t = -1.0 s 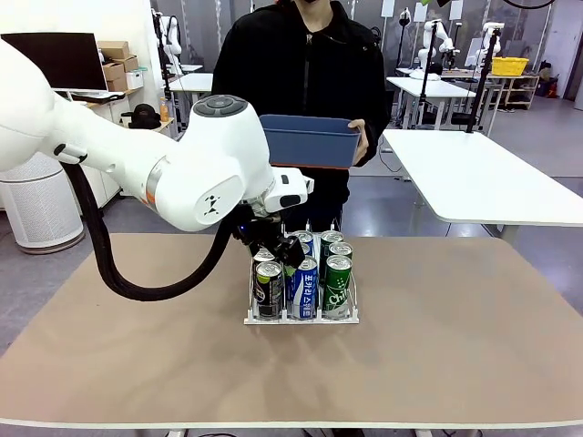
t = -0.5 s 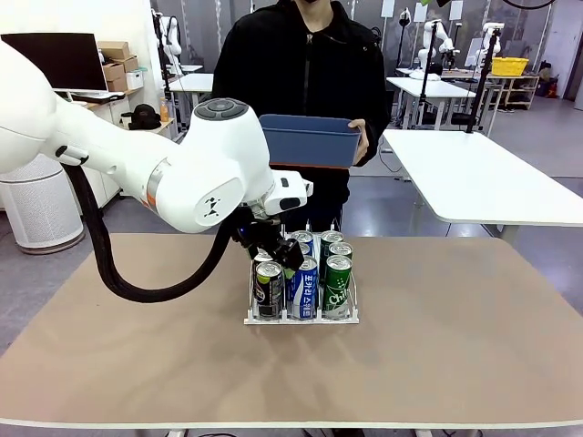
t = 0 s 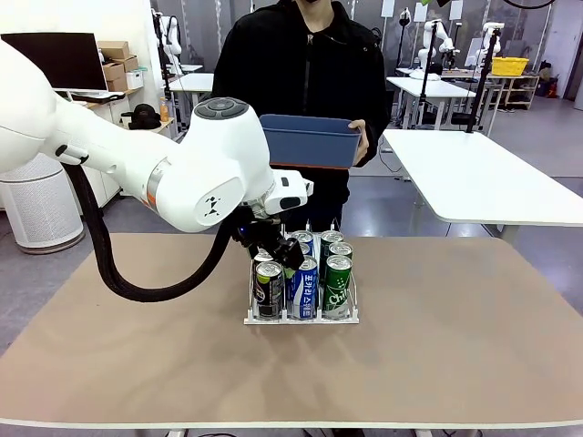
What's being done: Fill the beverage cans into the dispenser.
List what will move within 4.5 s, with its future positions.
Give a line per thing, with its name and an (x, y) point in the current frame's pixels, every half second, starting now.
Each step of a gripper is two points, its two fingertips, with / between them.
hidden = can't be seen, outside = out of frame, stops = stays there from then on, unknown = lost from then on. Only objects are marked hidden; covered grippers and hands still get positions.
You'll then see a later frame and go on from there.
robot's left gripper: (290, 274)/(256, 255) (286, 257)/(253, 240) (238, 220)/(207, 202) (201, 157)/(175, 140) (193, 84)/(167, 70) (188, 59)/(161, 45) (189, 59)/(162, 45) (191, 44)/(163, 30) (190, 35)/(162, 21) (190, 33)/(162, 20)

